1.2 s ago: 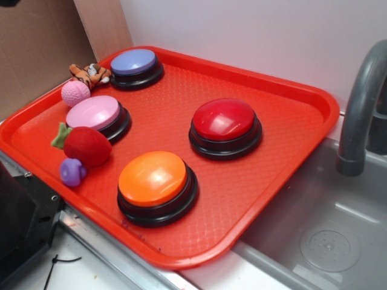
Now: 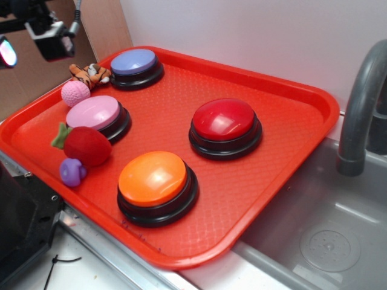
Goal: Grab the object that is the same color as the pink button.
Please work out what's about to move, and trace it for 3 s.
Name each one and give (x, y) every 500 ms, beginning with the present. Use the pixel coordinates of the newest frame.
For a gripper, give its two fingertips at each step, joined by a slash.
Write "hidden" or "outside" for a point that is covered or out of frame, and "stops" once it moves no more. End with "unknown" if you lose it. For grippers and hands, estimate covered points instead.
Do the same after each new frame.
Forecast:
pink dimpled ball: (76, 94) (76, 94) (76, 94) (75, 94) (76, 84) (88, 53) (112, 26)
robot's right gripper: (20, 68)/(66, 59) (53, 85)/(95, 71) (60, 102)/(99, 89) (66, 107)/(96, 97) (69, 101)/(93, 95) (87, 65)/(110, 64) (129, 34)/(149, 37)

